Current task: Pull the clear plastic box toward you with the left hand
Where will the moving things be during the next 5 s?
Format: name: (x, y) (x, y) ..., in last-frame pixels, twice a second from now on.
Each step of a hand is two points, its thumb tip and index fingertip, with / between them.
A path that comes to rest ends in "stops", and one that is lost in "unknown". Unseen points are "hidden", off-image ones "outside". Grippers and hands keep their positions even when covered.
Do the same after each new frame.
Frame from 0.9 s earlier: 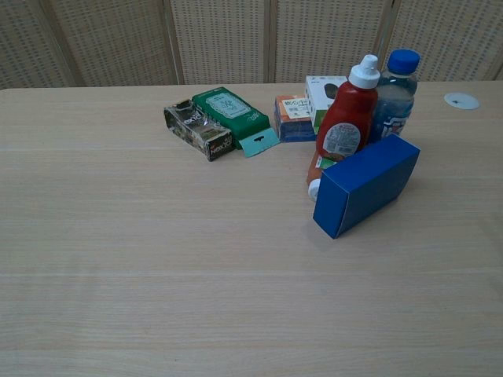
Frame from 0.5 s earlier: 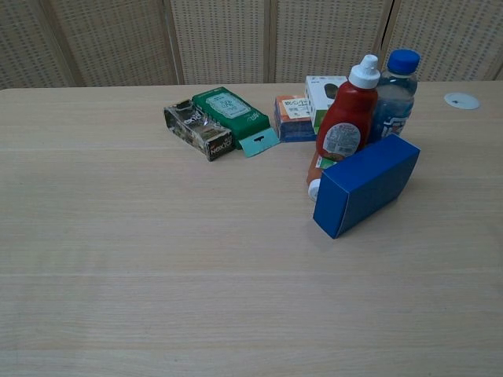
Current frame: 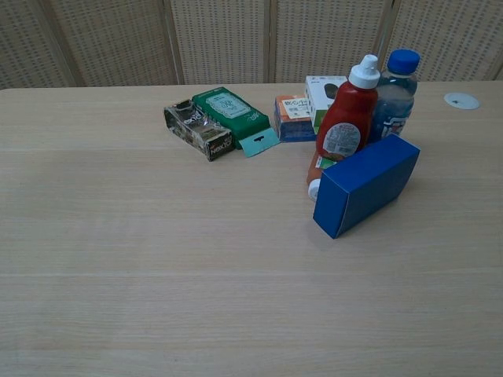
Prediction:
clear plastic box with black label: (199, 130) (199, 130) (199, 130) (199, 130) (200, 129) (211, 137) (184, 160) (184, 160) (184, 160) (168, 168) (156, 158)
left robot hand: outside (53, 113)/(94, 45) (134, 142)/(158, 90) (183, 161)/(197, 120) (196, 163)/(206, 123) (196, 172)/(211, 132) (140, 173)/(173, 129) (153, 172)/(190, 120) (172, 179)/(211, 126) (182, 187)/(196, 159) (180, 177)/(186, 148)

